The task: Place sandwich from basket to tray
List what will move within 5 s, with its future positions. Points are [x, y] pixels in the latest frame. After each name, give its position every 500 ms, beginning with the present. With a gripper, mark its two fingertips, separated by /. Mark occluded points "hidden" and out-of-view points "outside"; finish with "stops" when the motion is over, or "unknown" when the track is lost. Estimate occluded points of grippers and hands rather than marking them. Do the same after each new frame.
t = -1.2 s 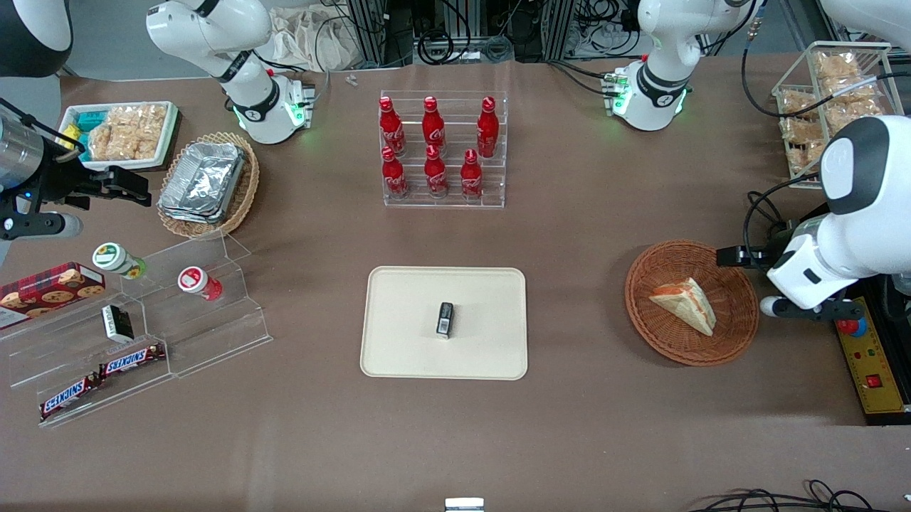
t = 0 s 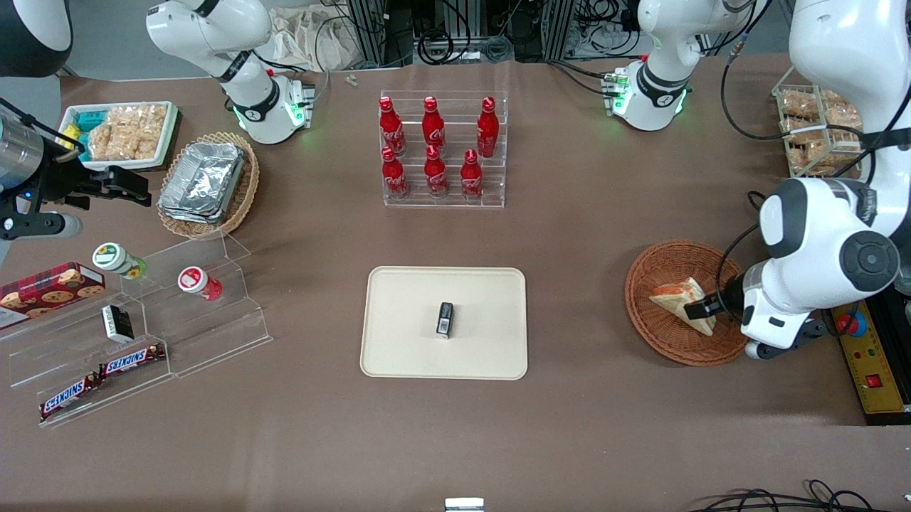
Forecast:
triangular sandwich: [685, 303] [685, 303] [685, 303] [681, 301] [674, 299] [667, 296] [613, 302] [544, 309] [510, 313] hidden hidden
right gripper: [693, 303]/[690, 316] [696, 301]/[690, 318] [698, 298]/[689, 319] [694, 295]/[684, 316] [685, 291]/[675, 309] [676, 287]/[667, 302] [622, 295]/[610, 305] [553, 307]/[537, 311] [518, 313]/[501, 314] [519, 312]/[501, 312] [562, 307]/[543, 308]

